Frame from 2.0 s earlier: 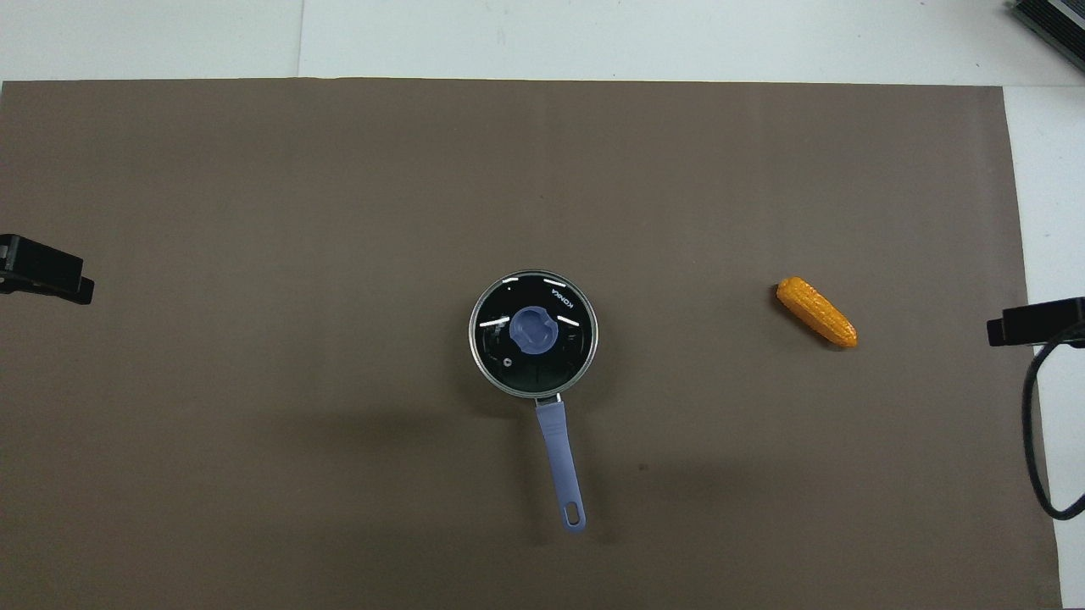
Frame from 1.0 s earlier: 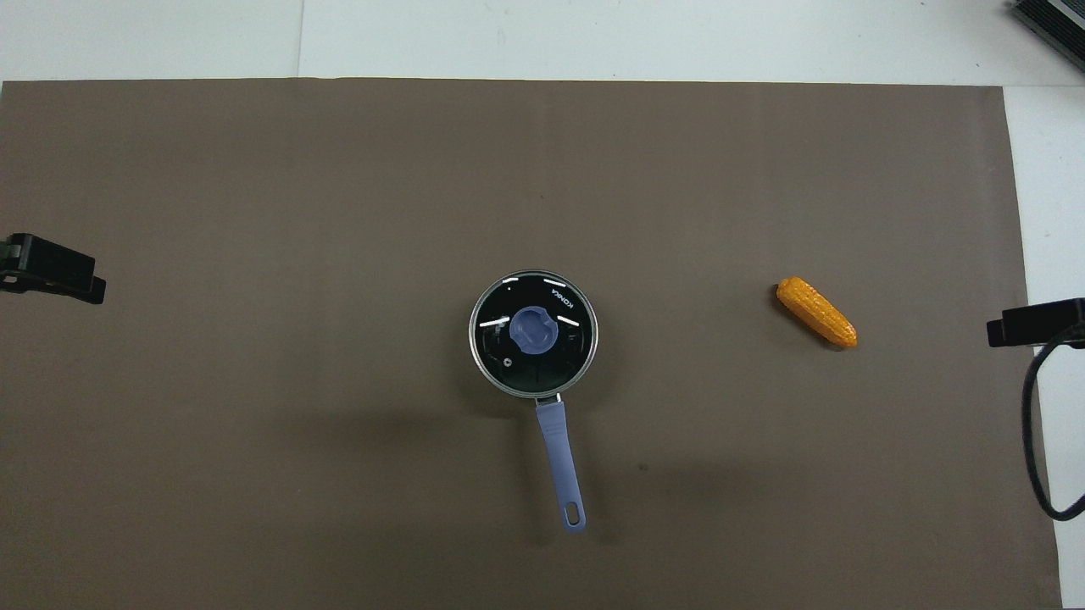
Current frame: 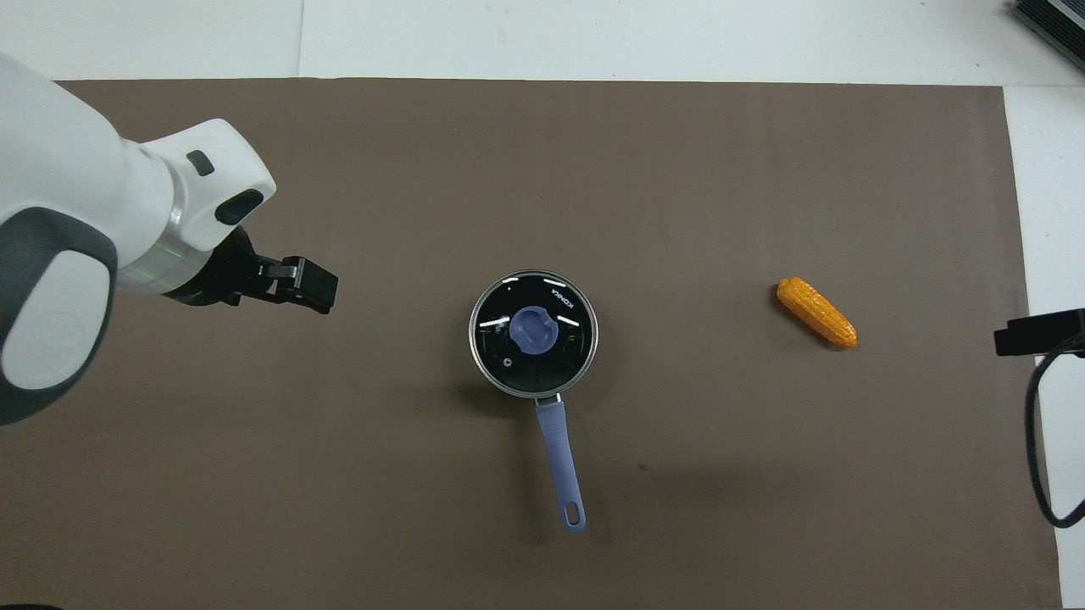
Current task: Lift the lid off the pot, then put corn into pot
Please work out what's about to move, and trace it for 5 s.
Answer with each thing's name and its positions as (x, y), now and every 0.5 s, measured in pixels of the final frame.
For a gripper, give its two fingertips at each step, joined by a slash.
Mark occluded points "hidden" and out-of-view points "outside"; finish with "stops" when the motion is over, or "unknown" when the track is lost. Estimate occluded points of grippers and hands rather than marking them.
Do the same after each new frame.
glass lid with blue knob: (534, 334) (534, 334) (534, 334) (534, 334) (534, 334) (533, 333) (524, 325) (490, 299) (409, 271) (313, 272) (241, 294)
yellow corn cob: (817, 312) (817, 312) (817, 312) (817, 312) (817, 312) (817, 312) (817, 310) (830, 297) (833, 284) (744, 288) (618, 309)
robot's left gripper: (324, 301)/(241, 295) (437, 312)/(359, 310) (532, 313)/(462, 320) (565, 327)/(496, 331) (563, 329)/(496, 333) (556, 330)/(509, 336) (549, 327)/(513, 334) (511, 286)/(474, 296) (431, 259)/(393, 270) (330, 259)/(293, 268) (257, 285)/(221, 293)
robot's right gripper: outside/(1005, 342) (1078, 321)/(984, 342) (981, 296)/(916, 340) (896, 277)/(857, 325) (851, 277)/(815, 322) (829, 286)/(796, 328) (816, 299)/(801, 317) (827, 287)/(810, 301) (851, 269)/(828, 279) (770, 271)/(742, 278) (624, 295)/(596, 298)

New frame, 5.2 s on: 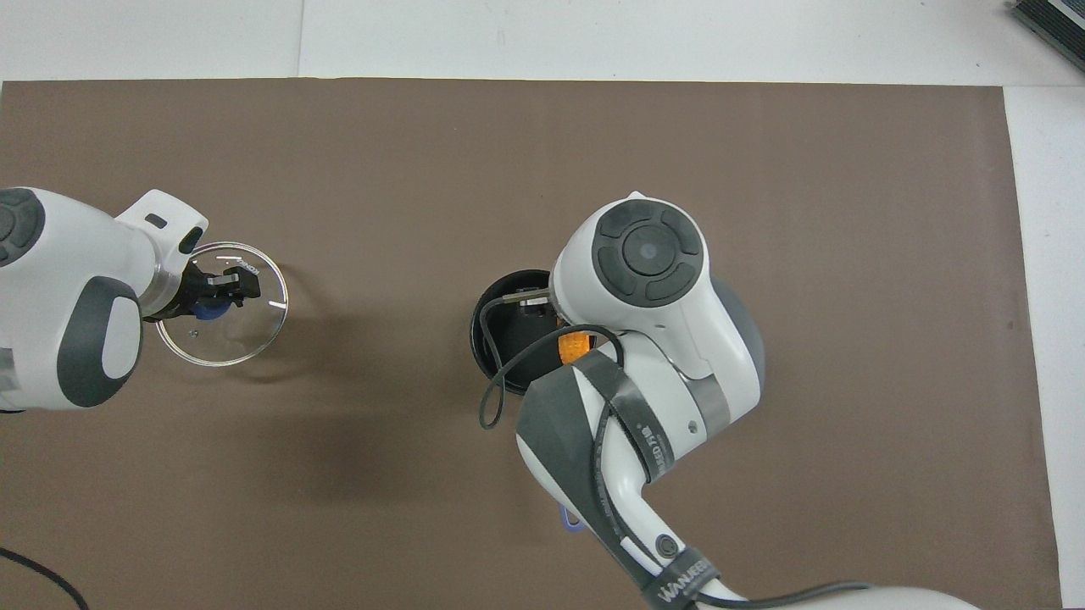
glass lid with blue knob: (222, 303) (223, 331) (234, 349) stops
yellow corn cob: (573, 319) (543, 328) (531, 332) stops
robot's left gripper: (241, 297)/(205, 306) (242, 341)/(208, 350) (250, 332)/(187, 347) (225, 279)/(155, 293) (189, 271)/(109, 277) (147, 281)/(57, 280) (128, 285)/(34, 281) (123, 291)/(29, 287) (99, 295)/(1, 291) stops
robot's right gripper: (587, 302)/(560, 304) (540, 306)/(515, 309) (540, 314)/(516, 317) (551, 319)/(515, 323) (567, 312)/(504, 319) (678, 260)/(606, 260) (822, 273)/(739, 268) (969, 303)/(880, 298) outside/(995, 296) outside/(1011, 305) outside/(992, 312)

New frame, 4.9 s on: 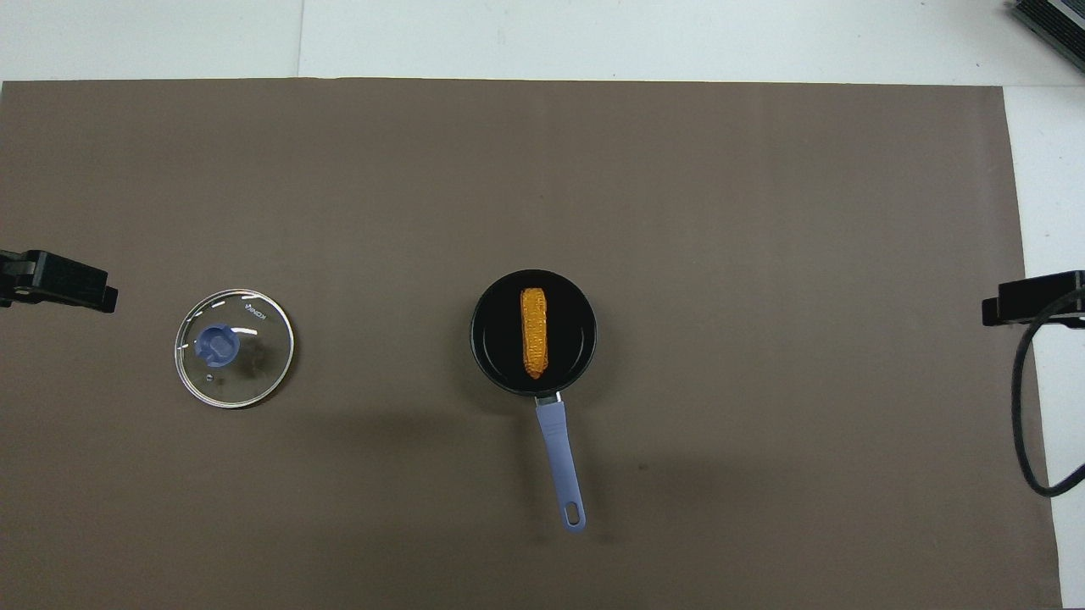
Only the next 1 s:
robot's right gripper: outside/(992, 312) outside/(993, 312) outside/(1016, 311)

